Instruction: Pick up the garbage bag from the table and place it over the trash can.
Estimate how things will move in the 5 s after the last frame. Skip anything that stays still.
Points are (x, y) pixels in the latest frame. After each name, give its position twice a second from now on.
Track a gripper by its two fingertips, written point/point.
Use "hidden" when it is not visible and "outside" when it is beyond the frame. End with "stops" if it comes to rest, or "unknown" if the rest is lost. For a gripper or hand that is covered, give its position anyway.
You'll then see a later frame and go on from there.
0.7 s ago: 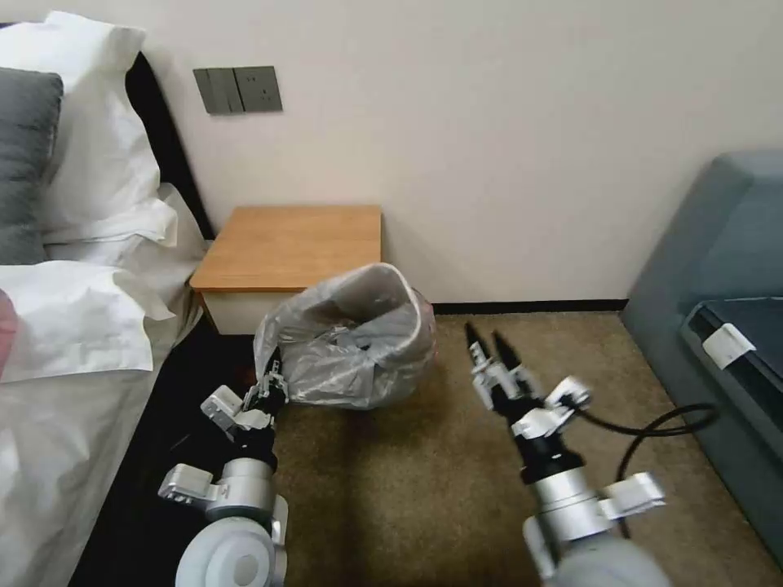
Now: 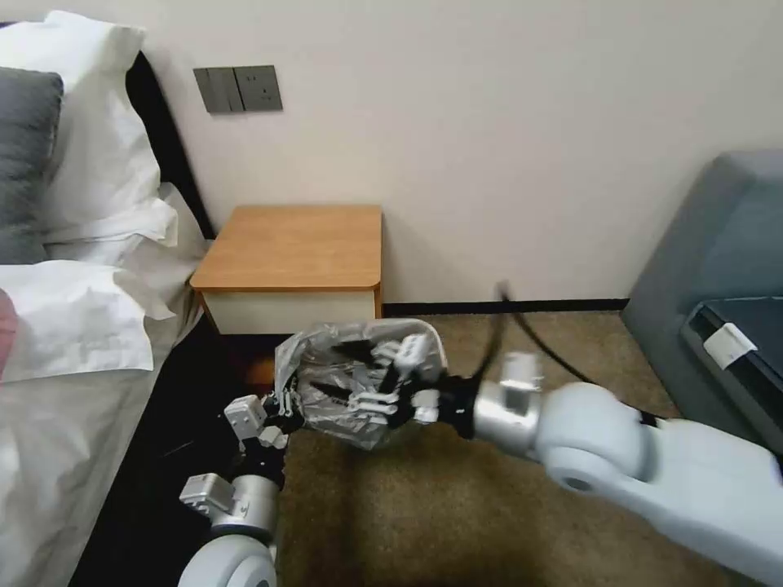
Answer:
trash can with garbage bag: (365, 384) (368, 383) (370, 382) (374, 382) (378, 383) (381, 389) (385, 407) (383, 437) (400, 462) stops
robot's left gripper: (289, 363)/(293, 362) (288, 356)/(292, 355) (288, 346)/(292, 346) (288, 345)/(293, 344) (291, 343)/(296, 343) (285, 348)/(290, 347) (277, 366)/(282, 365) (308, 412)/(312, 411) (335, 434)/(339, 433) (320, 447)/(345, 441) (297, 447)/(347, 435)
robot's right gripper: (336, 352)/(316, 388) (329, 367)/(329, 367) (334, 357)/(334, 358) (348, 356)/(347, 356) (356, 356)/(356, 356) (343, 361)/(343, 361) (361, 333)/(354, 336) (515, 293)/(471, 306) (546, 297)/(478, 309) (554, 291)/(485, 301) (556, 300)/(487, 308)

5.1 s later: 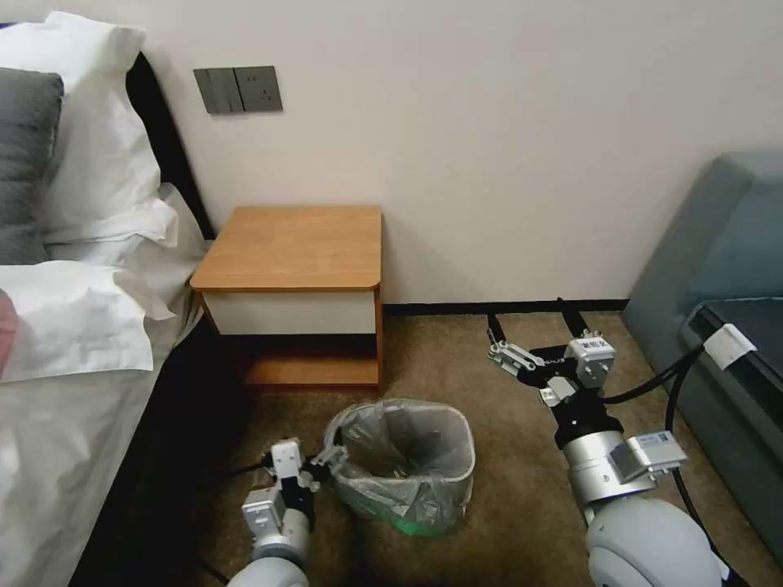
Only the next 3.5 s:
robot's left gripper: (288, 439)/(340, 427) (233, 406)/(295, 404) (194, 418)/(261, 411) stops
robot's right gripper: (559, 303)/(490, 311) (588, 402)/(526, 413) (570, 413)/(509, 420) stops

